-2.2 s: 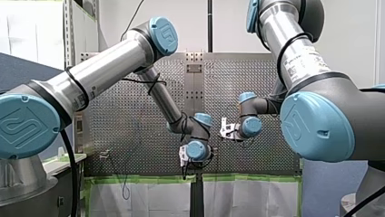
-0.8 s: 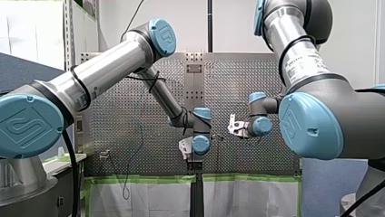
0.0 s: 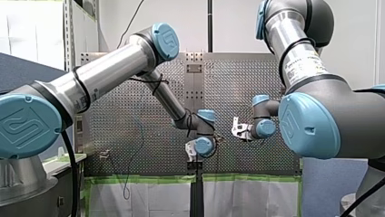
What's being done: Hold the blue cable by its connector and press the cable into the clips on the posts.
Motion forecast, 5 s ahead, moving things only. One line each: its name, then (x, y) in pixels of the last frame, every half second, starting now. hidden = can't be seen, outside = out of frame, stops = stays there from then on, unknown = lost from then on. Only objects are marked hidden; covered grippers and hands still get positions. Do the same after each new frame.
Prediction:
robot's left gripper: (214, 141) (216, 136) (216, 138) (218, 140) (215, 132) (217, 133) (217, 136) (214, 141) (210, 141) (210, 139) (212, 137)
robot's right gripper: (244, 137) (249, 136) stops

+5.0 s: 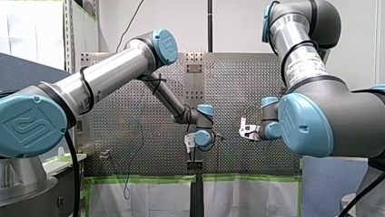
robot's left gripper: (212, 137) (215, 138) (215, 137) (213, 132) (211, 131) (210, 131) (208, 135) (208, 138) (212, 140) (220, 140) (221, 138)

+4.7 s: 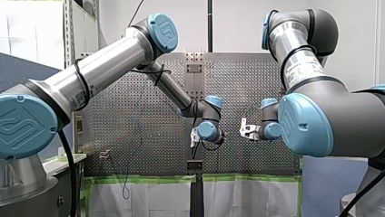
robot's left gripper: (221, 138) (221, 138) (220, 139) (213, 126) (207, 113) (203, 106) (198, 100) (190, 100) (179, 97) (170, 110) (169, 111)
robot's right gripper: (251, 136) (251, 136) (251, 136) (252, 136) (251, 136) (251, 136) (252, 136) (254, 136) (256, 123) (257, 117) (257, 117)

